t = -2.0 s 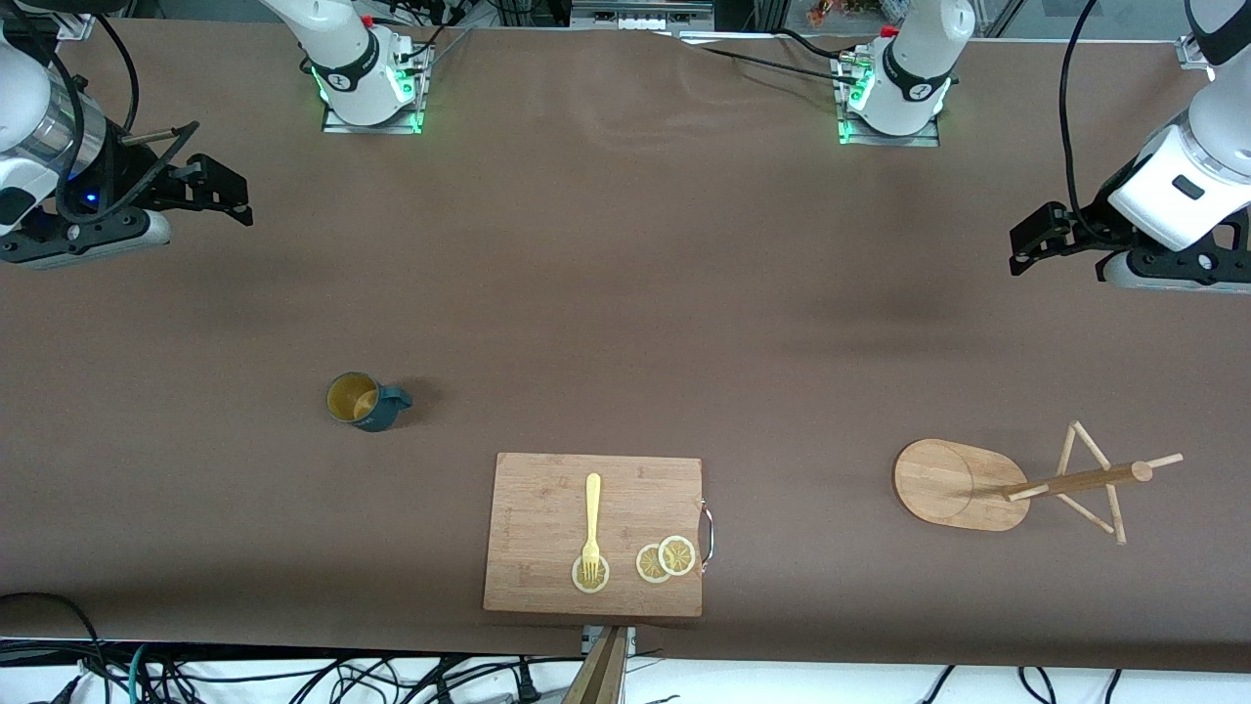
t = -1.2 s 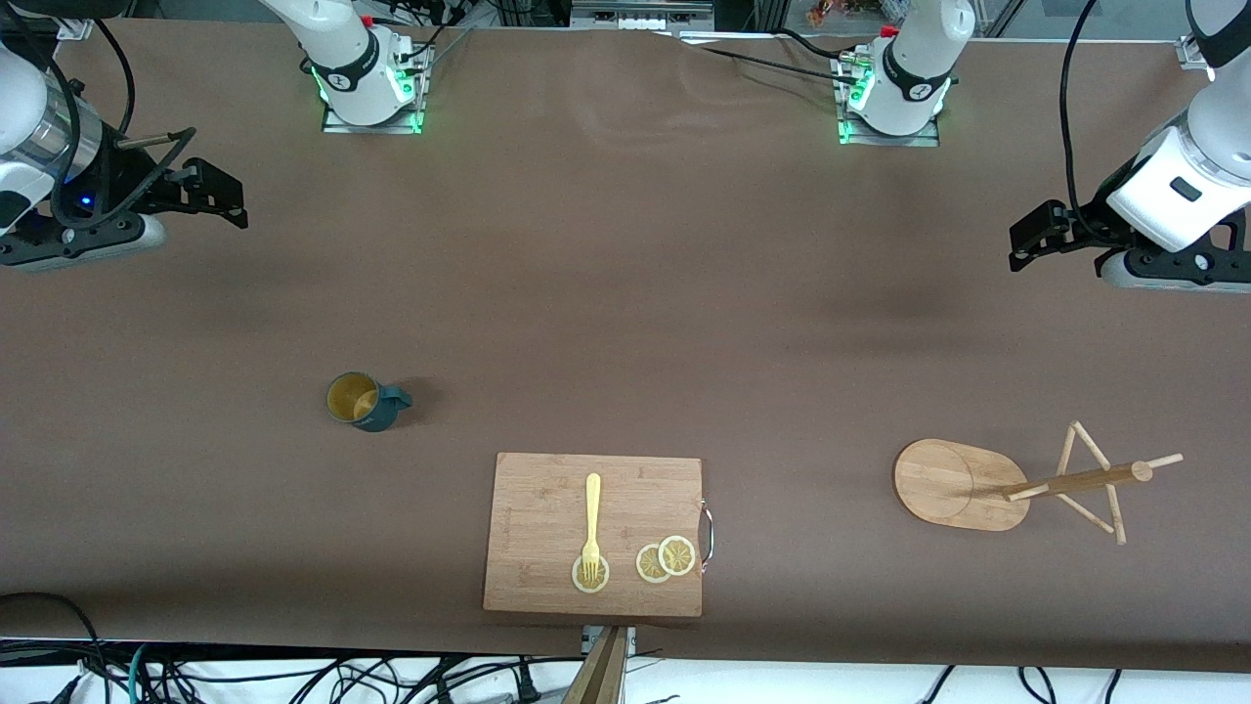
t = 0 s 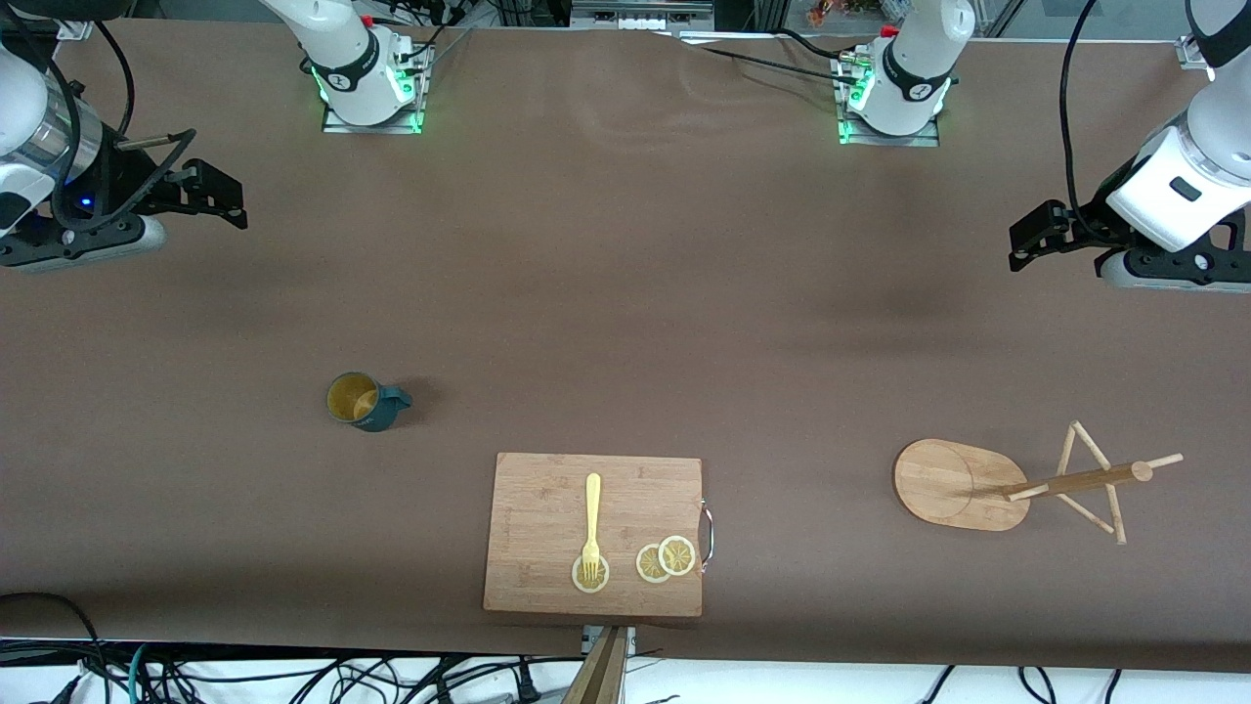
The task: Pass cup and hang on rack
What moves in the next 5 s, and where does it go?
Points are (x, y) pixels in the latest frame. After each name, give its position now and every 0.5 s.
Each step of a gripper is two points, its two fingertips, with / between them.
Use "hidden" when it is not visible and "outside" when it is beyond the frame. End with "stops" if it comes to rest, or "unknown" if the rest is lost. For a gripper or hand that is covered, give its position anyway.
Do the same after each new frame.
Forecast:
teal mug with yellow interior: (366, 403) (366, 403) (366, 403) (366, 403) (366, 403) (370, 404) (418, 396) (520, 365) (608, 334) (677, 302) (712, 284)
robot's right gripper: (165, 238)/(241, 223) (164, 241)/(240, 226) (219, 329)/(286, 316) (276, 397)/(332, 386) (298, 409)/(345, 401) (324, 407)/(342, 404) (360, 408)/(362, 408) (464, 382)/(467, 382) (589, 333)/(591, 333) (667, 295)/(670, 295) (692, 280)/(695, 278)

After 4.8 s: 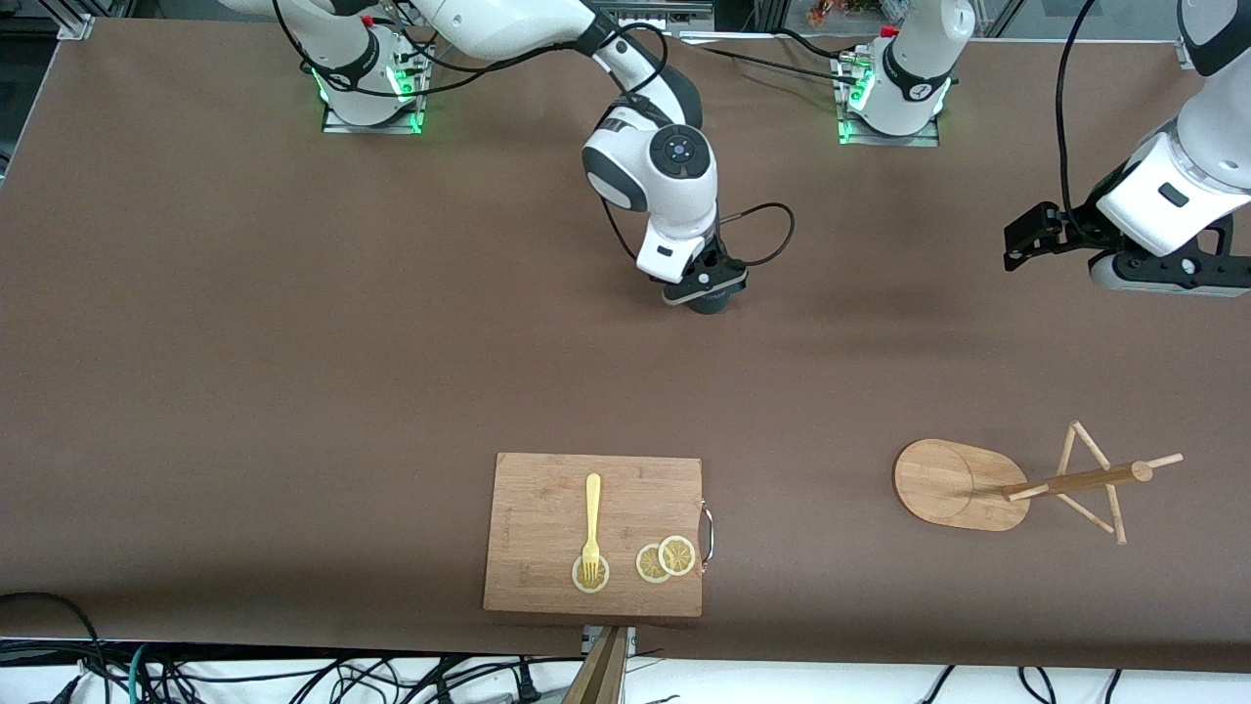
teal mug with yellow interior: (711, 286) (713, 283) (713, 282) (713, 282) (713, 282) (713, 282) (713, 282) (717, 285) (724, 294) (741, 301) (849, 298)
robot's left gripper: (1009, 262)/(1087, 268) (981, 239)/(1054, 257) (934, 220)/(990, 260) (910, 234)/(937, 288) (851, 235)/(862, 294) (786, 251)/(796, 303) (746, 254)/(757, 301) (726, 260)/(736, 296) (728, 280)/(730, 290) (755, 292)/(758, 303) (862, 283)/(863, 296)
robot's right gripper: (685, 284)/(687, 283) (685, 286)/(693, 283) (668, 291)/(699, 283) (551, 331)/(615, 324) (436, 356)/(504, 356) (256, 307)/(333, 305) (185, 239)/(261, 237) (177, 246)/(255, 242) (169, 240)/(248, 237) (164, 237)/(241, 234) (164, 234)/(241, 229)

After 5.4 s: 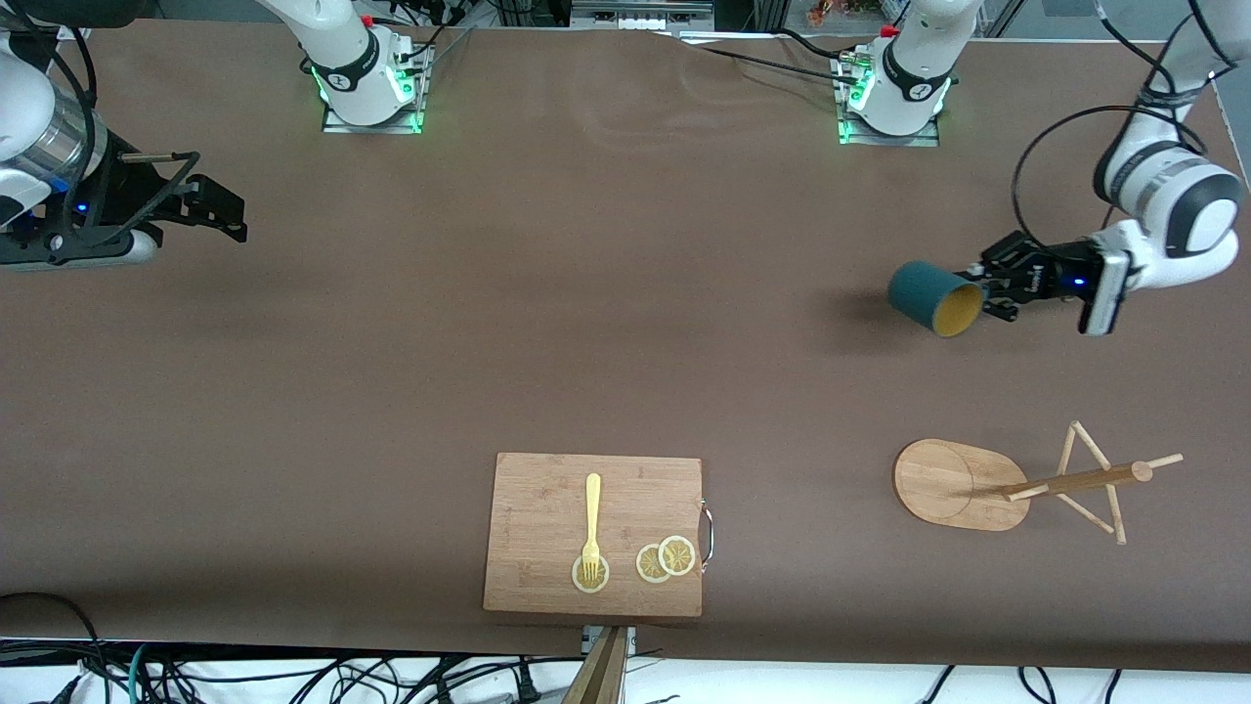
teal mug with yellow interior: (936, 299) (1012, 335) (1049, 361) (1063, 388) (1062, 414) (1063, 426) (1062, 433) stops
robot's left gripper: (948, 281)/(947, 294) (1031, 314)/(1024, 322) (1074, 335)/(1064, 339) (1082, 362)/(1071, 364) (1087, 392)/(1076, 393) (1087, 400)/(1076, 401) (1094, 403)/(1082, 402) (1108, 403)/(1078, 399) (1125, 383)/(1110, 379) (1086, 347)/(1131, 354) (972, 329)/(1048, 344)

